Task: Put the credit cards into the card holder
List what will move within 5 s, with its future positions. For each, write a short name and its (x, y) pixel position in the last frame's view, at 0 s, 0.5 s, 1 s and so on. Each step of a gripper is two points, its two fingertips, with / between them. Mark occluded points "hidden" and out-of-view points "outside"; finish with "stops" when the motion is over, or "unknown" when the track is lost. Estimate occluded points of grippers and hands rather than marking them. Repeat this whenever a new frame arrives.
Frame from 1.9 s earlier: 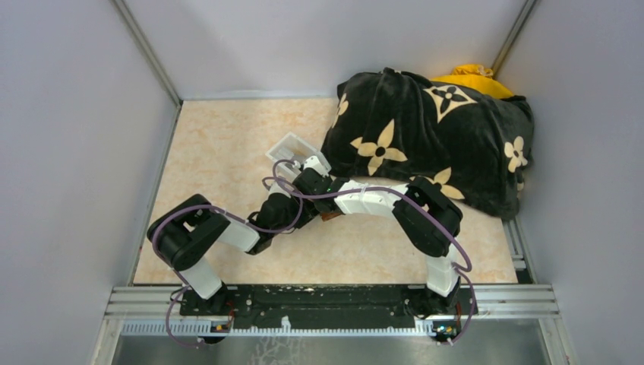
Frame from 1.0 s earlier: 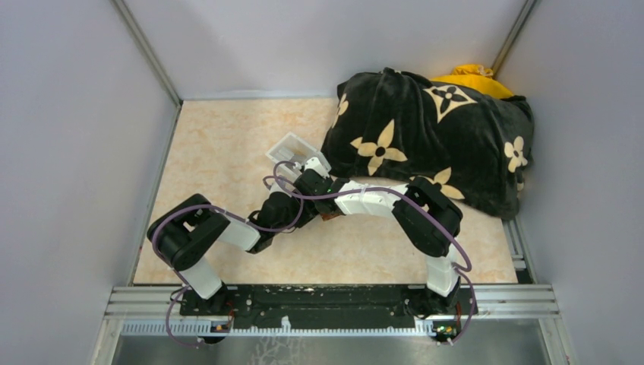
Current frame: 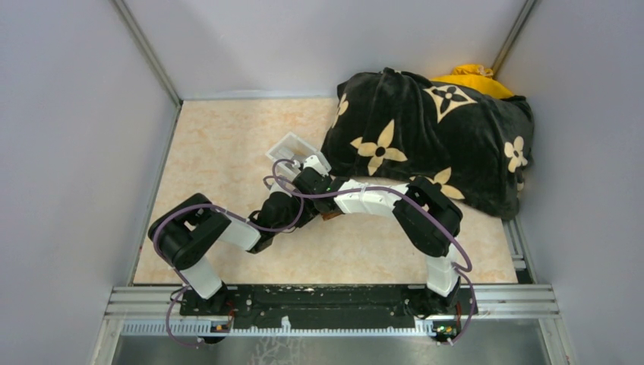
brown leather card holder: (326, 206) (326, 206) (326, 206) (326, 206) (325, 205) (325, 205) (325, 205) (324, 202) (323, 199) (322, 195) (321, 192)
robot's right gripper: (331, 196)/(332, 196) (331, 196)/(332, 196) (331, 196)/(332, 196) (331, 197)/(332, 196) (331, 198)/(332, 198) (330, 196)/(330, 196) (330, 195)/(330, 195) (328, 193)/(328, 193) (325, 189)/(325, 189) stops

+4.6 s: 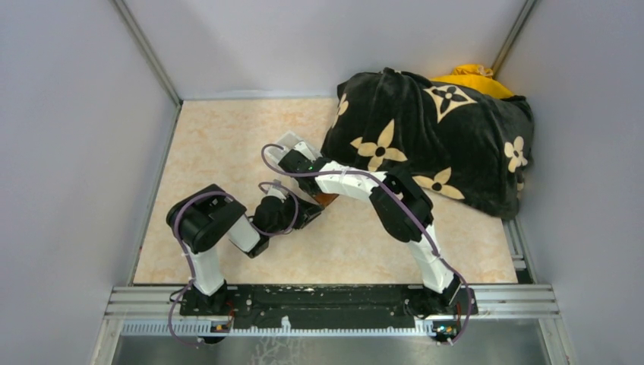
brown leather card holder: (322, 194) (320, 191) (318, 188) (311, 182) (307, 179) (307, 178) (310, 180) (314, 184) (320, 188) (324, 191) (326, 192)
white plastic tray: (298, 156) (295, 156) (291, 155) (284, 149) (280, 146) stops
robot's left gripper: (317, 214)/(321, 209) (317, 213)/(321, 209) (316, 214)/(319, 210) (315, 215)/(318, 210) (295, 211)/(303, 203) (278, 201)/(288, 192) (280, 187)/(290, 179) (288, 178)/(298, 171) (301, 179)/(310, 173) (305, 182)/(310, 180) (308, 184)/(311, 182)
robot's right gripper: (324, 185)/(324, 185) (324, 185)/(324, 185) (323, 186)/(323, 186) (309, 176)/(310, 176) (305, 177)/(310, 176) (305, 176)/(309, 174) (312, 177)/(315, 176) (320, 179)/(320, 179) (324, 183)/(325, 183) (327, 186)/(328, 186) (330, 187)/(332, 186)

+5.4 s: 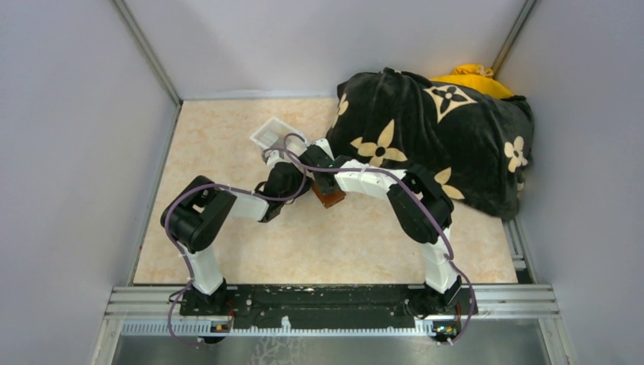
brown leather card holder: (328, 193) (330, 195) (332, 198) (333, 201) stops
robot's left gripper: (308, 184)/(311, 182) (309, 184)/(311, 182) (306, 194)/(311, 192) (308, 197)/(313, 195) (311, 200)/(316, 198) (314, 200)/(319, 199) stops

